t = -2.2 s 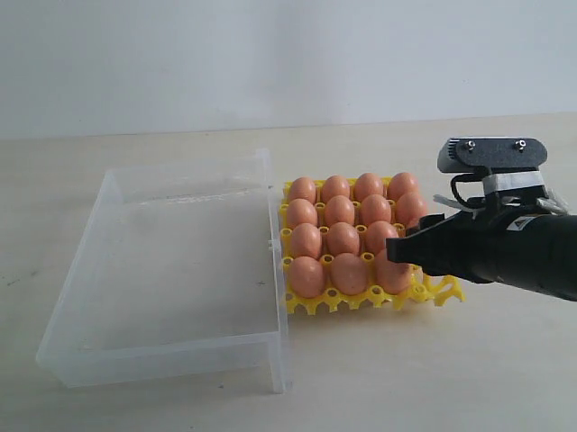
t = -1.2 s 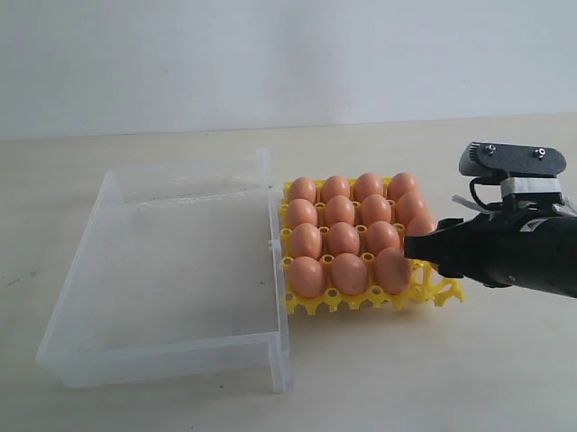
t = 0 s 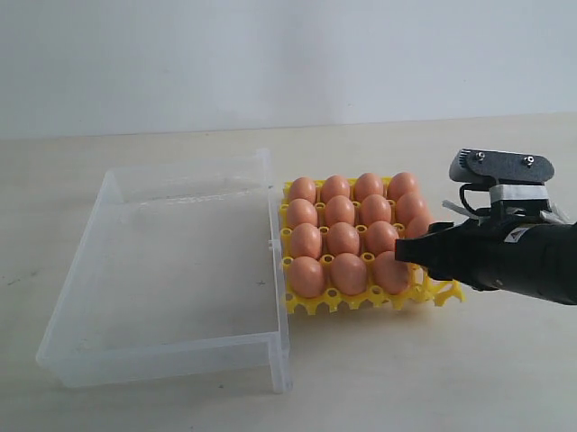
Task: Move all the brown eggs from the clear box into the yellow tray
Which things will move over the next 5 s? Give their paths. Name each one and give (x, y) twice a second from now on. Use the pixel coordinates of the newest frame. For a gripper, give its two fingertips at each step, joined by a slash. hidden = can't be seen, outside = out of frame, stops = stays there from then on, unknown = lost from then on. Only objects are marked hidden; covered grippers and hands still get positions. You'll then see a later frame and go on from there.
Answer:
robot's right gripper: (417, 248)/(458, 249) (415, 260)/(456, 261) (414, 261)/(455, 262) (408, 253)/(462, 253) (420, 167)/(423, 167) (373, 140)/(373, 140) (419, 70)/(420, 70) (480, 101)/(481, 100) outside outside outside

